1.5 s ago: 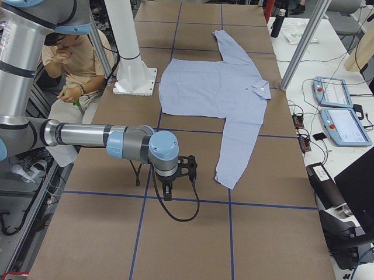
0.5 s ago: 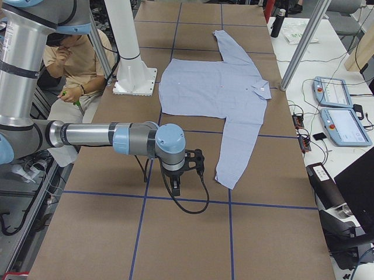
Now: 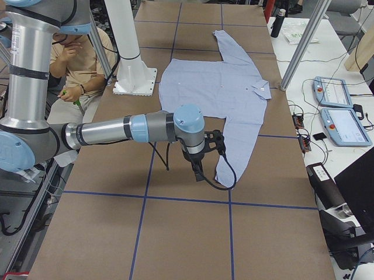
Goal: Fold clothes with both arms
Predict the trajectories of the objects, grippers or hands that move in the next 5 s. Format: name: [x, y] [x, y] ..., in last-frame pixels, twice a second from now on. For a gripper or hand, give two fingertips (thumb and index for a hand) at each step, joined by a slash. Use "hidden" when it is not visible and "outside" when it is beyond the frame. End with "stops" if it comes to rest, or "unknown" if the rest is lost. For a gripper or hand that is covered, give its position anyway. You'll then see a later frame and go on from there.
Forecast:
robot's right gripper: [194, 157]/[200, 177] [208, 143]/[217, 161] [213, 154]/[221, 170] [216, 164]/[222, 178] [218, 167]/[225, 178] [216, 173]/[223, 183] [216, 175]/[222, 183] [215, 176]/[221, 183] [216, 178]/[219, 182] [216, 179]/[216, 179] [227, 158]/[227, 158]

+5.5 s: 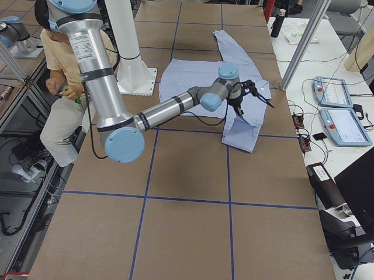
hand on the left: [60, 89]/[56, 94] [62, 77]/[61, 79] [65, 65]/[67, 65] [66, 56]/[70, 54] [62, 55]/[65, 53] [58, 54]/[61, 51] outside outside outside outside outside
robot's left gripper: outside outside outside outside outside outside [226, 1]/[221, 7] [222, 19]/[219, 25] [220, 25]/[216, 30] [218, 29]/[214, 34] [217, 31]/[213, 36]
robot's right gripper: [238, 112]/[238, 112] [238, 74]/[238, 74] [235, 60]/[235, 60] [230, 59]/[230, 59] [228, 52]/[228, 57] [235, 51]/[234, 59] [235, 64]/[237, 74] [232, 90]/[238, 102] [226, 108]/[233, 122] stops

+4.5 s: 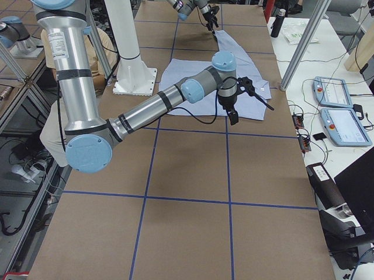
robot's left gripper: [218, 29]/[214, 34] [217, 31]/[213, 36] [217, 34]/[215, 37] [216, 35]/[216, 35] [222, 29]/[221, 29] [234, 30]/[234, 30] [235, 53]/[235, 53] [236, 68]/[236, 68] [232, 75]/[232, 76] [228, 80]/[228, 81] [226, 83]/[224, 89]

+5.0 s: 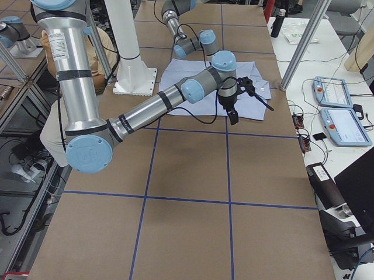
robot's left gripper: [225, 83]/[224, 90] [230, 83]/[229, 90] [237, 84]/[237, 90] [236, 85]/[238, 91] [232, 88]/[233, 94] [228, 91]/[229, 97] [222, 96]/[223, 101] [215, 101]/[216, 105] [214, 96]/[214, 101] [209, 71]/[206, 77] [203, 46]/[199, 51]
robot's right gripper: [226, 109]/[233, 124] [226, 109]/[233, 124] [226, 109]/[233, 123] [226, 109]/[233, 123] [226, 109]/[233, 124] [226, 110]/[233, 124] [226, 110]/[233, 124] [226, 110]/[233, 124] [224, 102]/[230, 117] [214, 90]/[216, 104] [193, 86]/[192, 98]

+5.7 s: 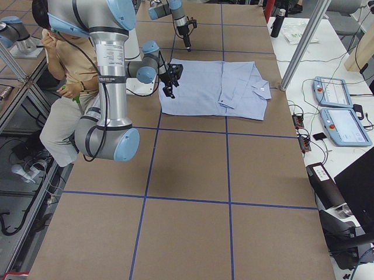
hand on the left: [55, 40]/[50, 33] [55, 40]/[51, 33] [57, 49]/[53, 44] [59, 60]/[55, 57] [61, 70]/[57, 69] [67, 83]/[63, 86] [68, 86]/[65, 91] [57, 62]/[51, 64] [47, 40]/[38, 39] stops
robot's left gripper: [190, 47]/[190, 52] [180, 54]/[180, 58] [177, 57]/[177, 60] [176, 58]/[175, 61] stops
robot's right gripper: [178, 87]/[174, 98] [178, 86]/[174, 98] [178, 86]/[174, 97] [178, 86]/[174, 97] [178, 86]/[174, 97] [178, 86]/[174, 97] [178, 86]/[174, 97] [177, 87]/[173, 99] [172, 98]/[169, 111] [166, 105]/[164, 113] [165, 108]/[163, 113]

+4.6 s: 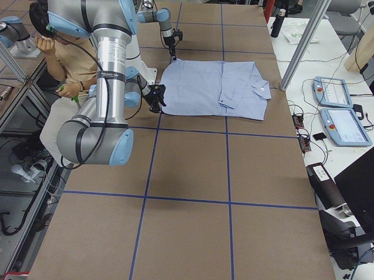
light blue long-sleeved shirt: [213, 89] [213, 89] [213, 89] [212, 87] [205, 81] [200, 75] [206, 82] [209, 84] [212, 85] stops
hand on the left: [47, 40]/[38, 38] [47, 40]/[39, 38] [51, 42]/[45, 40] [53, 45]/[49, 41] [54, 46]/[49, 43] [54, 47]/[50, 44] [55, 47]/[51, 45] [55, 48]/[51, 45] [55, 49]/[51, 46] [56, 49]/[53, 46] [58, 49]/[55, 46]
robot's left gripper: [175, 60]/[175, 60] [176, 60]/[176, 60] [176, 60]/[176, 60] [176, 58]/[176, 58] [168, 36]/[168, 37] [168, 23]/[168, 23] [189, 38]/[189, 38] [208, 36]/[208, 36] [222, 49]/[222, 49] [226, 56]/[226, 56] [227, 56]/[227, 57]
robot's right gripper: [165, 107]/[163, 113] [165, 108]/[163, 113] [165, 110]/[164, 114] [166, 105]/[166, 106] [167, 84]/[167, 84] [162, 69]/[162, 70] [183, 74]/[183, 74] [206, 75]/[206, 75] [219, 82]/[219, 83] [226, 92]/[226, 92] [230, 96]/[230, 97]

